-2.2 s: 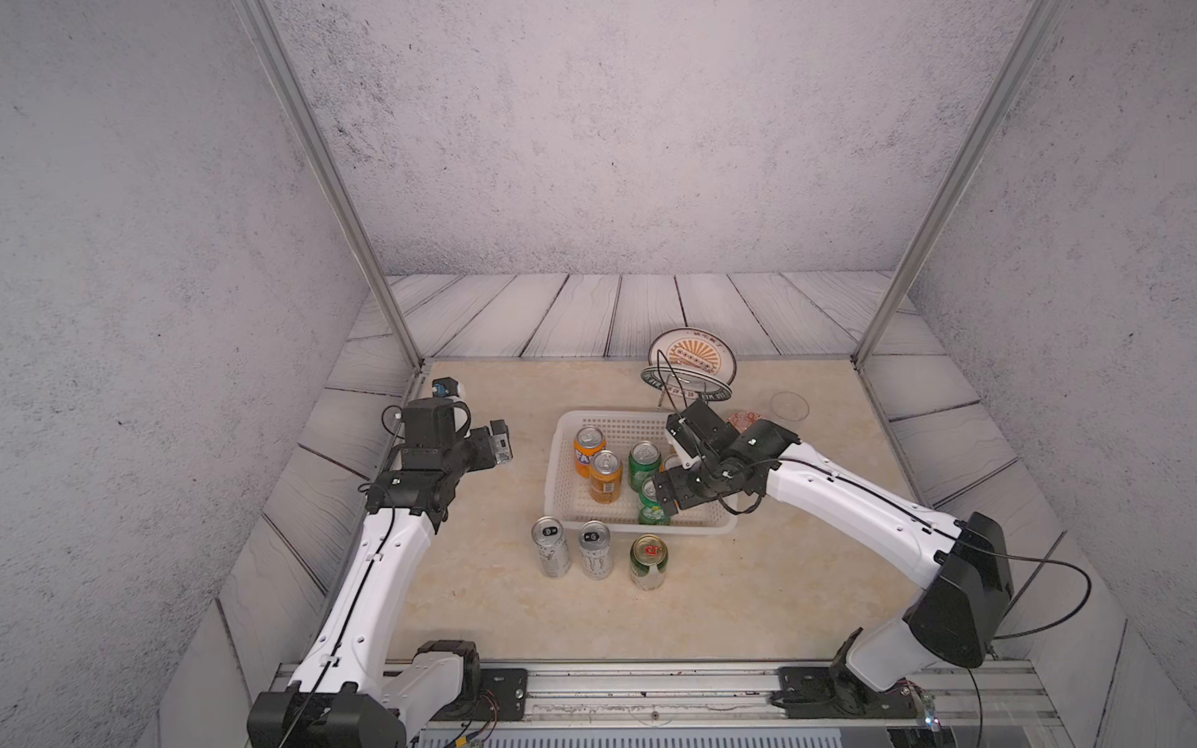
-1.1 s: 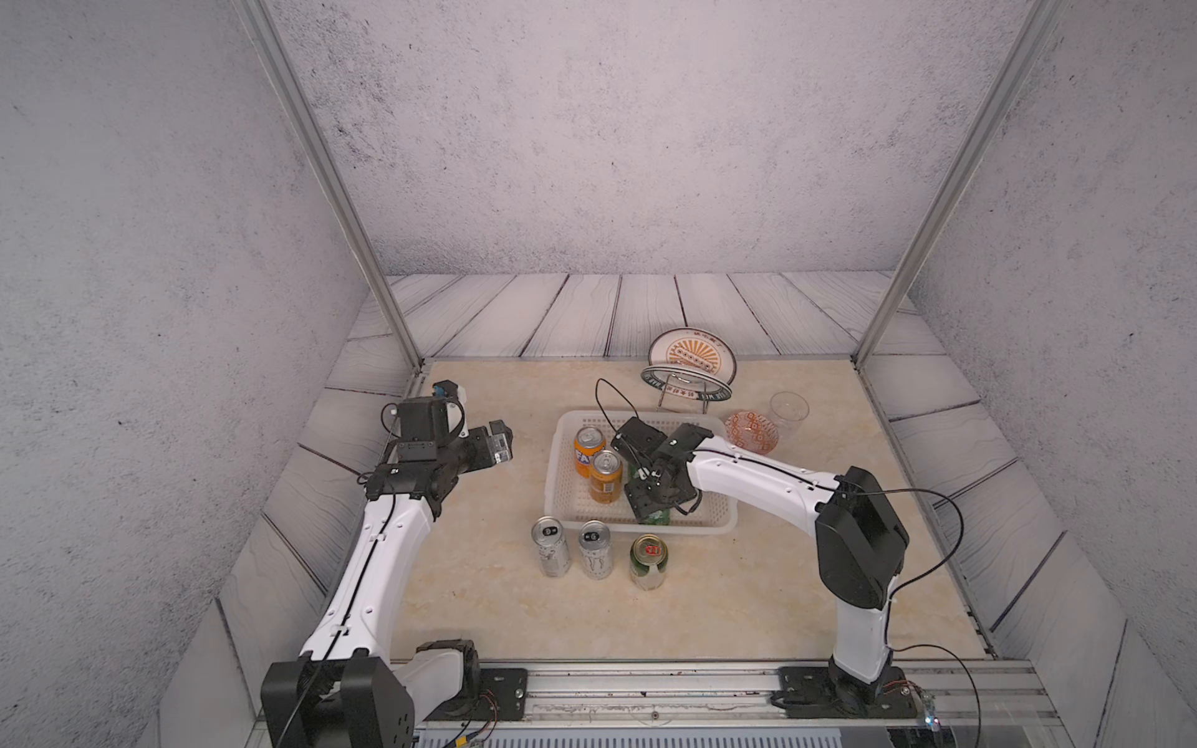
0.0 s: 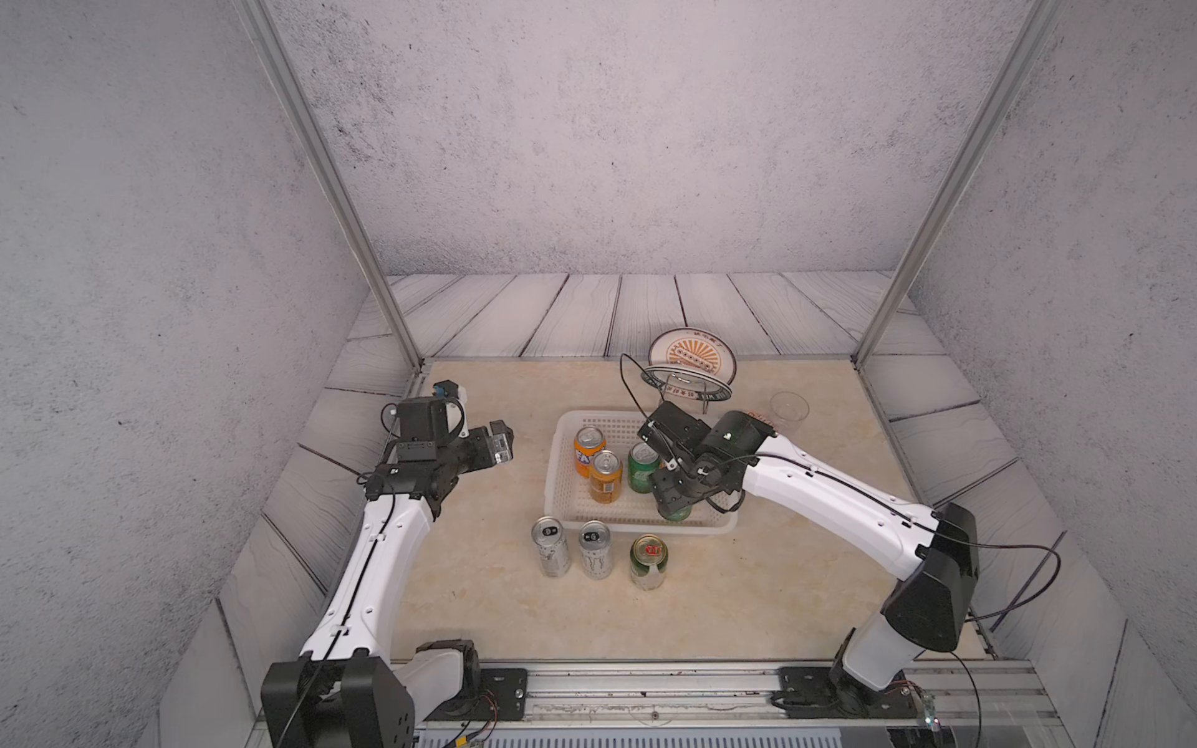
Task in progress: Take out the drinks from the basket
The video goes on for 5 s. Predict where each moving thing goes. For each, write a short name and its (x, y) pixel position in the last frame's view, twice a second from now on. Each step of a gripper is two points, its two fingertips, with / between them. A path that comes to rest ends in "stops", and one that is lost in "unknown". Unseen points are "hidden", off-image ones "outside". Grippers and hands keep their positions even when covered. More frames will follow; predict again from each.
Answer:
green soda can: (671, 496) (694, 505) (713, 542) hidden hidden hidden hidden hidden (707, 567) stops
robot's right gripper: (660, 498)/(695, 483) (684, 507)/(721, 490) (702, 545)/(740, 529) (698, 563)/(735, 549) (692, 564)/(729, 551) (691, 569)/(727, 558) (690, 573)/(728, 560) (687, 569)/(732, 555) (682, 542)/(734, 526) (670, 505)/(719, 491) (656, 494)/(700, 477)

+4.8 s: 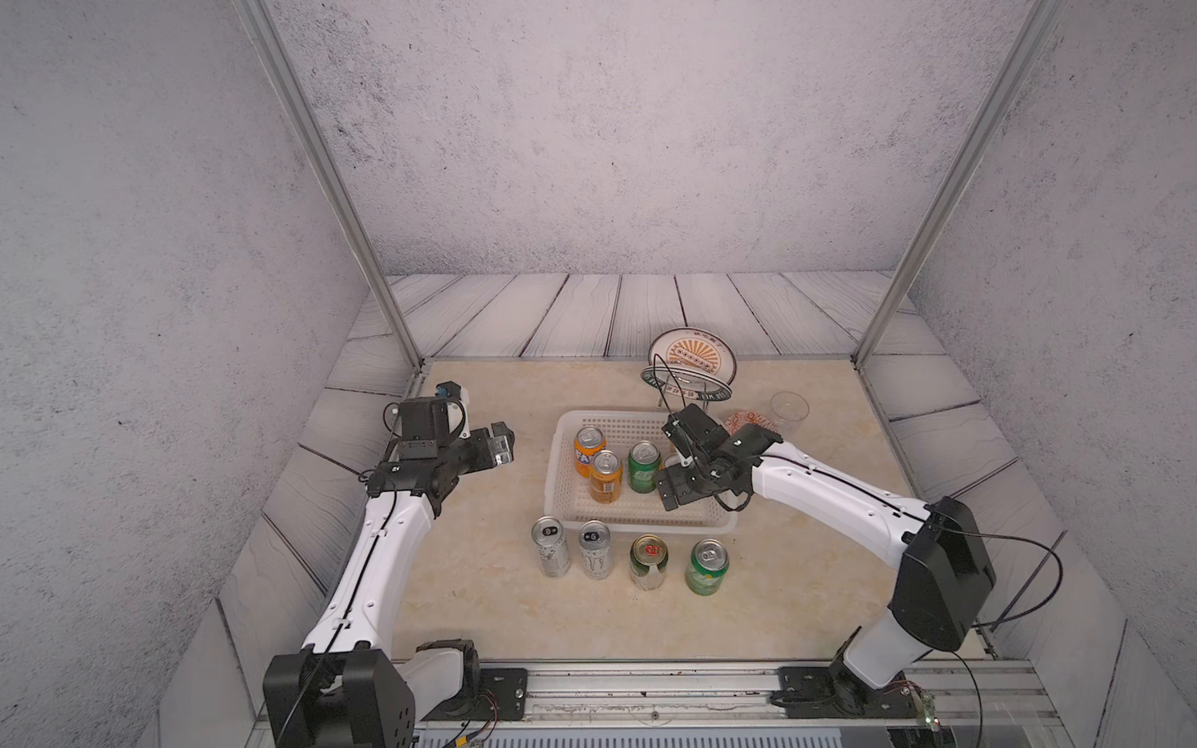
orange soda can: hidden (675, 481) (675, 481) (677, 485) (682, 483) (710, 478) (744, 495) (773, 532) (770, 560) (761, 564) (756, 567)
robot's right gripper: (662, 494)/(709, 478) (654, 488)/(696, 472) (656, 481)/(689, 469) (659, 482)/(689, 471) (667, 481)/(699, 470) (696, 471)/(730, 459) (738, 481)/(776, 470) (768, 530)/(808, 523) (759, 555)/(798, 551) (748, 564)/(785, 561) (743, 562)/(780, 560)

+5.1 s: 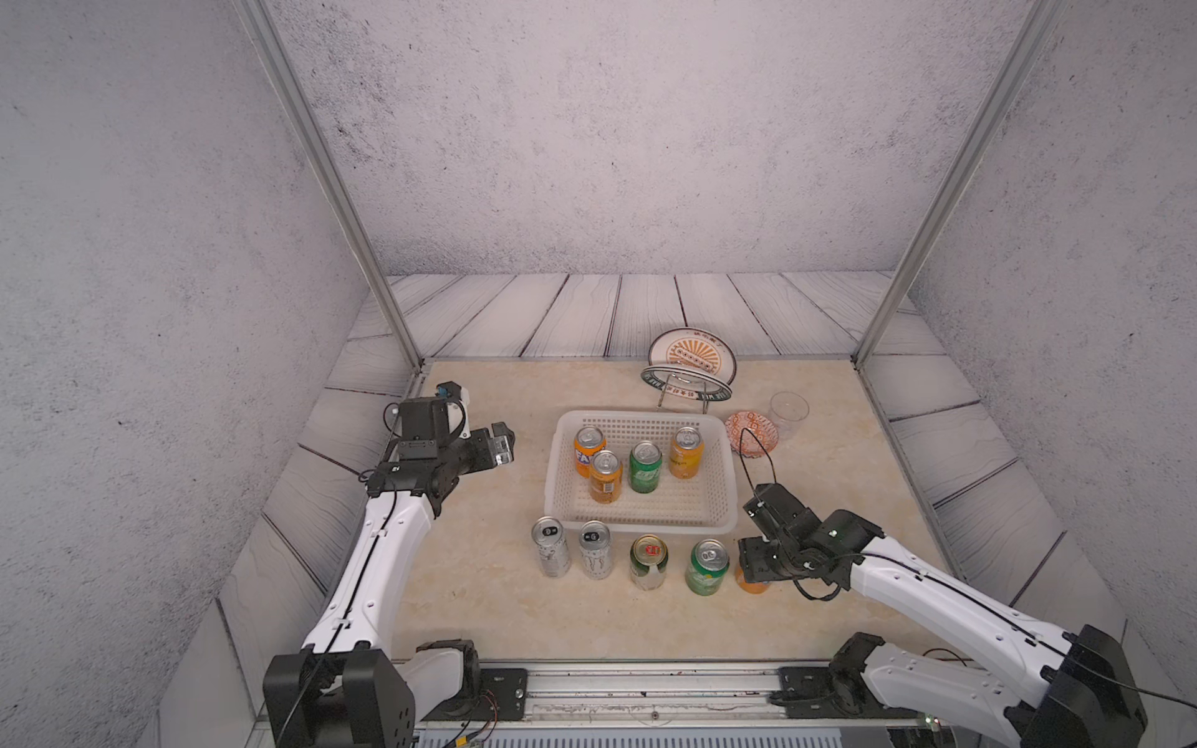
robot's left gripper: (467, 447)/(513, 436) (467, 447)/(513, 437) (473, 445)/(518, 436) (488, 445)/(532, 439) (538, 428)/(584, 435) (566, 428)/(610, 440) (575, 432)/(617, 445) (575, 436)/(612, 449) (579, 442)/(608, 452) (576, 438)/(606, 450) (564, 426)/(597, 439)
robot's right gripper: (743, 562)/(780, 559) (740, 561)/(782, 558) (743, 550)/(792, 546) (753, 522)/(809, 513) (763, 504)/(819, 498) stops

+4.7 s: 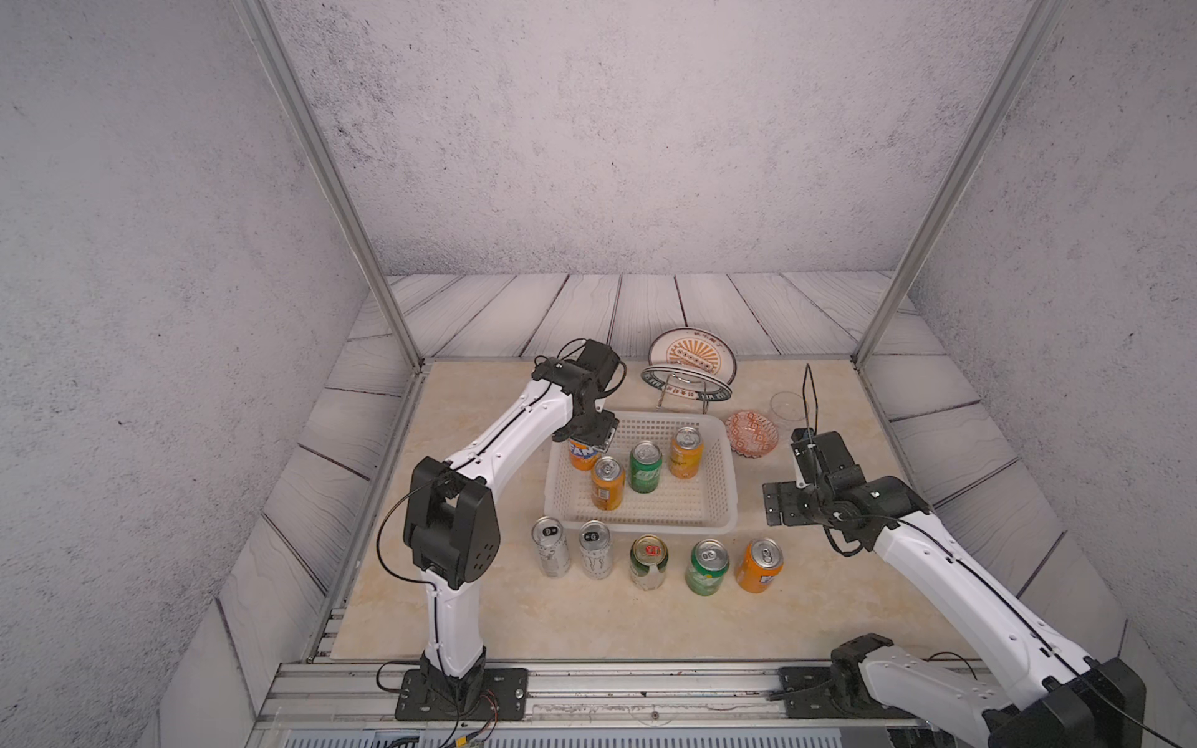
orange Fanta can: (585, 447) (569, 440) (542, 457) (536, 502) (554, 549) (570, 583) (570, 612) (568, 622) stops
robot's left gripper: (572, 431)/(604, 443) (555, 421)/(590, 435) (521, 434)/(559, 449) (495, 488)/(536, 502) (534, 527)/(572, 548) (555, 559)/(591, 582) (553, 590)/(590, 610) (549, 602)/(586, 619) (549, 607)/(586, 623) (547, 605)/(588, 623) (544, 590)/(591, 610)

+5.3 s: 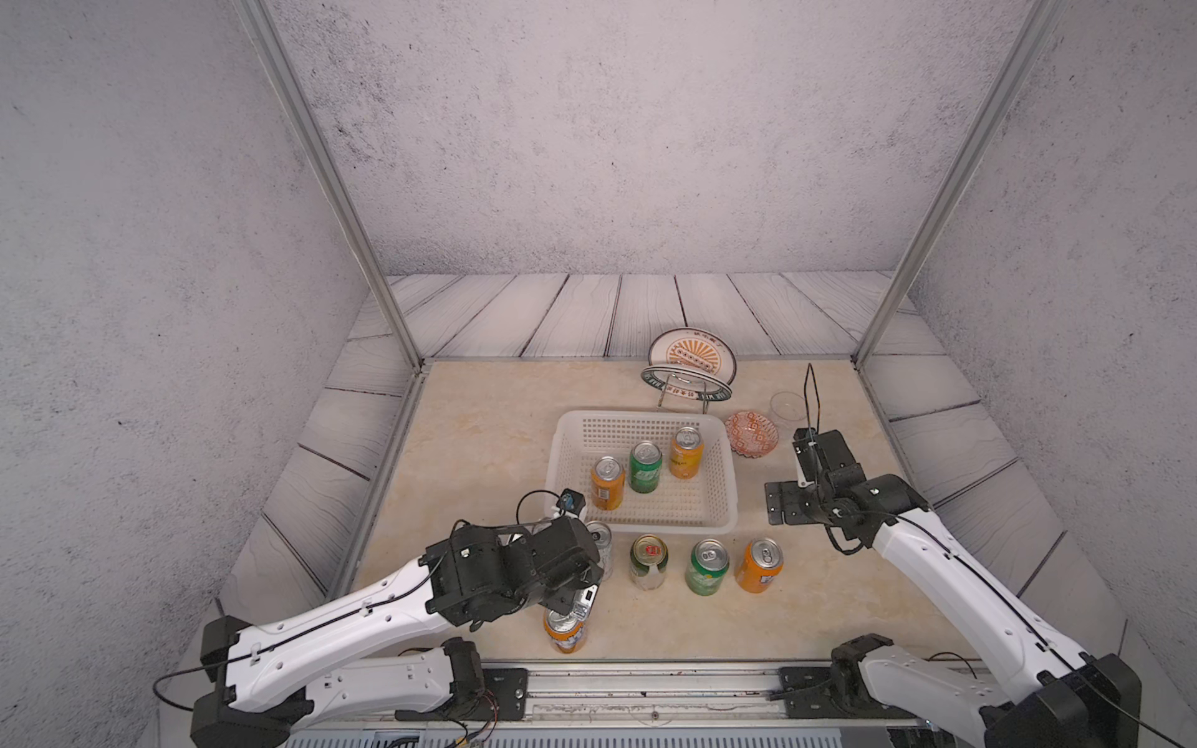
robot's left gripper: (539, 558)/(593, 582) (543, 501)/(595, 524) (575, 463)/(621, 485) (588, 457)/(630, 480) (594, 471)/(628, 489) (596, 471)/(625, 486) (585, 462)/(616, 478) (573, 454)/(607, 470) (578, 455)/(613, 475) (608, 482)/(642, 510) (610, 526)/(643, 558)

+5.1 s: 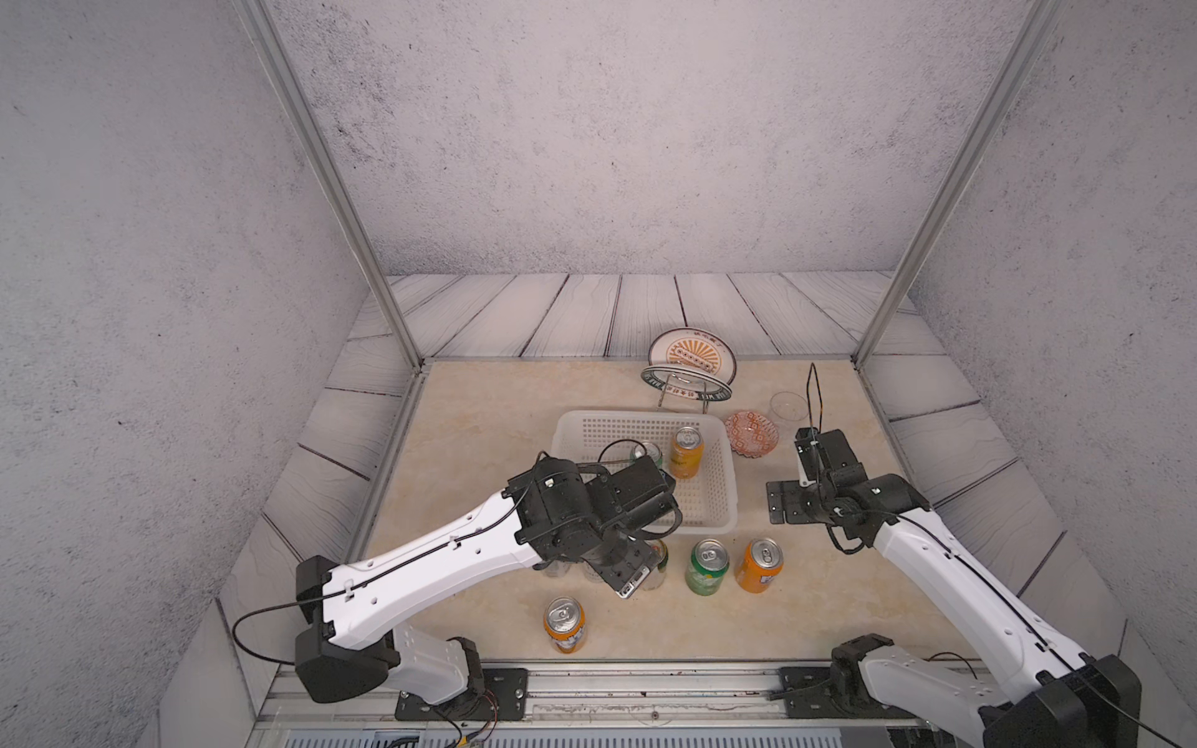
robot's left gripper: (608, 540)/(640, 573) (614, 566)/(646, 599) (606, 593)/(638, 622) (605, 599)/(637, 627) (603, 601)/(635, 628) (602, 600)/(636, 630) (602, 593)/(643, 628) (610, 548)/(658, 587) (560, 466)/(610, 491) (491, 431)/(542, 435) (460, 439)/(508, 428)

